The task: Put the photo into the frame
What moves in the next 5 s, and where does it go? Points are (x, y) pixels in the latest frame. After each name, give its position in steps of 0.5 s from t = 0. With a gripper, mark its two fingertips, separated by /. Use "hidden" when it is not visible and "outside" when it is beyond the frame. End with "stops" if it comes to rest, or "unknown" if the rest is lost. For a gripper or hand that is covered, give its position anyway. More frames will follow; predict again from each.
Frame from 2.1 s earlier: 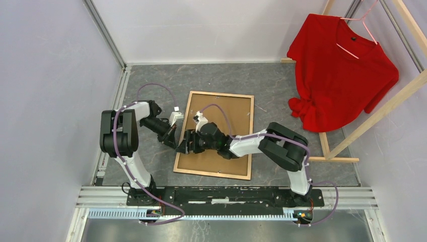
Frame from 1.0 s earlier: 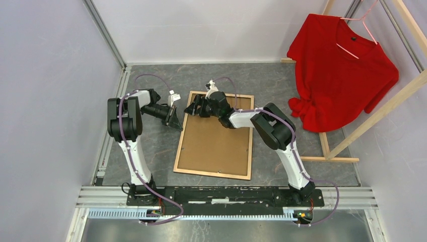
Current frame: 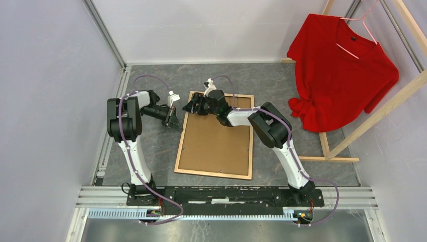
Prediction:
robot's left gripper: (183, 130)/(183, 130) (183, 130)/(183, 130) (183, 130)/(183, 130) (183, 130)/(183, 130) (183, 130)/(183, 130) (183, 130)/(183, 130) (183, 130)/(183, 130) (179, 131)/(180, 132) (174, 131)/(177, 133) (174, 135)/(175, 136) (185, 120)/(187, 121)
robot's right gripper: (184, 109)/(192, 109) (182, 110)/(190, 110) (184, 108)/(192, 109) (203, 91)/(214, 92) (208, 94)/(219, 95) (208, 95)/(218, 96) (207, 94)/(217, 96) (223, 101)/(237, 101) (243, 116)/(258, 116) (248, 142)/(261, 141) (237, 160)/(248, 157)

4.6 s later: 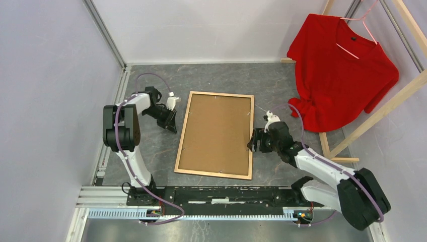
picture frame with photo: (218, 134) (212, 132) (204, 131) (200, 130) (199, 130) (200, 129) (202, 124) (204, 117) (203, 117) (202, 121) (202, 121)
robot's left gripper: (175, 132)/(177, 133) (186, 114)/(188, 115) (184, 99)/(189, 102) (170, 109)/(177, 115) (164, 124)/(175, 137) (163, 121)/(175, 135) (162, 113)/(173, 129) (162, 136)/(166, 157) (163, 124)/(164, 142) (164, 122)/(166, 141) (166, 132)/(167, 151)
robot's right gripper: (247, 145)/(260, 145) (230, 165)/(240, 161) (190, 180)/(198, 168) (204, 167)/(203, 150) (205, 167)/(202, 155) (204, 165)/(202, 158) (203, 159)/(203, 159) (193, 137)/(193, 137) (178, 122)/(178, 122) (190, 135)/(191, 130) (200, 156)/(200, 148)

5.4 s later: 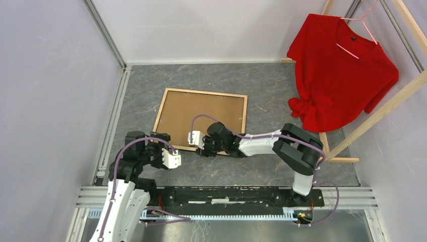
picture frame with photo: (202, 121) (202, 120) (201, 120) (200, 120) (203, 119) (203, 117) (202, 116) (202, 115) (210, 101) (219, 87) (227, 76)
robot's left gripper: (167, 135)/(168, 154) (168, 136)/(169, 155) (171, 140)/(169, 158) (171, 133)/(169, 144) (170, 133)/(170, 137) (169, 126)/(169, 131) (169, 126)/(169, 131) (168, 115)/(170, 134) (152, 84)/(166, 103) (144, 74)/(164, 88) (156, 92)/(172, 102)
robot's right gripper: (199, 154)/(200, 147) (198, 150)/(198, 148) (198, 149)/(198, 149) (196, 147)/(196, 147) (199, 148)/(205, 128) (204, 147)/(209, 127) (210, 144)/(213, 128) (210, 134)/(211, 130) (200, 117)/(201, 113) (200, 88)/(203, 84) (244, 65)/(247, 65)

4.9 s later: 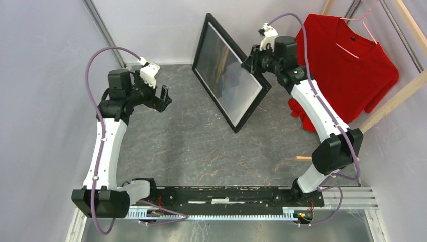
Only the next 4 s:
picture frame with photo: (227, 74) (225, 89) (223, 105) (222, 121) (220, 128) stops
robot's left gripper: (155, 89)/(171, 99) (155, 98)/(171, 107) (152, 111)/(167, 120) (151, 116)/(166, 126) (150, 115)/(164, 125) (146, 115)/(162, 123) (150, 122)/(165, 122) (156, 116)/(171, 118) (157, 113)/(173, 115)
robot's right gripper: (240, 66)/(244, 65) (246, 78)/(249, 78) (249, 114)/(251, 115) (249, 133)/(252, 134) (247, 134)/(256, 137) (264, 123)/(281, 124) (296, 128)/(315, 134) (301, 119)/(320, 126) (292, 118)/(312, 121)

